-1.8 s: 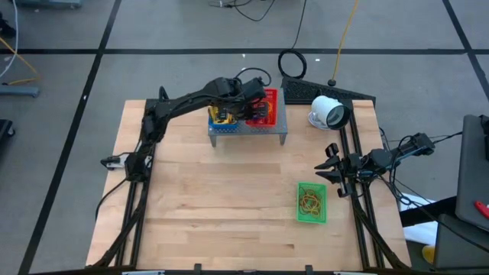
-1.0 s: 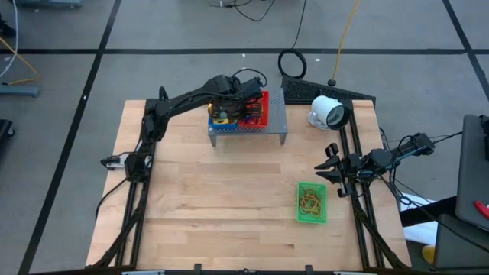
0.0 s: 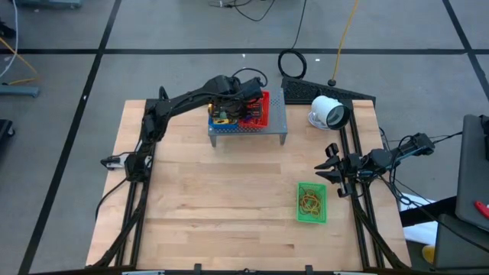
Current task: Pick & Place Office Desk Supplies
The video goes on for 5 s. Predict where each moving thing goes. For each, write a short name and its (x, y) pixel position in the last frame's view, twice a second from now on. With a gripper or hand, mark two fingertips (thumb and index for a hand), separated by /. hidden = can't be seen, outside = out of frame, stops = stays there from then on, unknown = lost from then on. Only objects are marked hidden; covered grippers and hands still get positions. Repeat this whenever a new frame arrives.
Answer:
robot's left gripper: (240, 116)/(241, 116) (240, 116)/(241, 116) (241, 116)/(244, 116) (239, 116)/(246, 116) (239, 116)/(246, 117) (237, 114)/(244, 114) (245, 115)/(252, 116) (247, 127)/(250, 134) (225, 149)/(223, 158) (189, 163)/(186, 172) (187, 165)/(184, 173)

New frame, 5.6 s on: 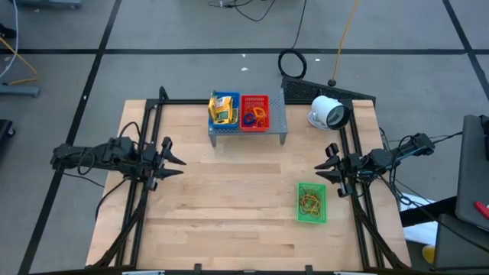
robot's right gripper: (315, 173)/(314, 169) (316, 172)/(315, 169) (312, 169)/(311, 166) (303, 157)/(304, 153) (294, 140)/(298, 132) (282, 159)/(286, 153) (313, 186)/(318, 182) (327, 198)/(333, 196) (332, 199)/(338, 198) (324, 197)/(330, 198) (324, 197)/(330, 197)

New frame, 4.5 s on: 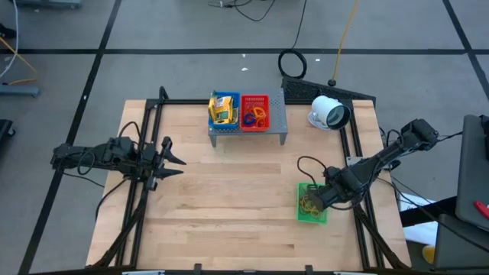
green basket with rubber bands: (312, 202) (312, 202) (311, 202) (311, 204) (310, 206) (309, 192) (306, 170) (304, 147) (295, 129) (289, 115) (283, 110)
human hand: outside outside outside outside outside outside outside outside outside (307, 273)/(318, 270) (289, 273)/(307, 254)
robot's right gripper: (324, 197)/(330, 198) (324, 197)/(330, 197) (320, 198)/(326, 198) (322, 199)/(327, 199) (321, 199)/(321, 199) (319, 188)/(319, 188) (314, 160)/(314, 160) (310, 134)/(310, 134) (304, 119)/(304, 119) (296, 108)/(296, 108) (291, 103)/(291, 103)

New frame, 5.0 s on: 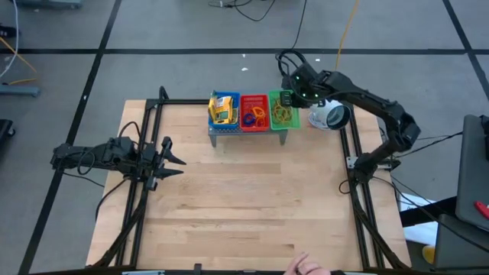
human hand: (289, 273)/(307, 254) (275, 273)/(298, 248) (276, 273)/(299, 248) (277, 273)/(301, 248) (278, 273)/(302, 247) (284, 273)/(307, 249) (286, 273)/(307, 251) (293, 273)/(309, 254) outside outside outside
robot's right gripper: (291, 103)/(291, 103) (287, 101)/(287, 101) (287, 101)/(287, 101) (287, 101)/(288, 101) (286, 101)/(289, 101) (287, 99)/(290, 99) (288, 99)/(293, 99) (289, 96)/(294, 97) (282, 87)/(287, 85) (287, 131)/(288, 125) (305, 167)/(304, 161)

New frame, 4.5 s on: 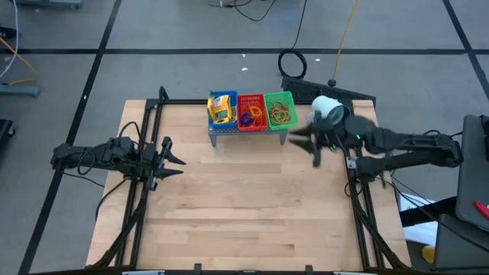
robot's left gripper: (187, 165)/(184, 173) (187, 165)/(184, 173) (187, 165)/(184, 173) (187, 165)/(184, 173) (187, 165)/(184, 173) (187, 165)/(184, 173) (183, 162)/(180, 170) (185, 154)/(184, 162) (184, 149)/(183, 157) stops
robot's right gripper: (287, 131)/(288, 125) (305, 167)/(304, 161) (307, 173)/(305, 167) stops

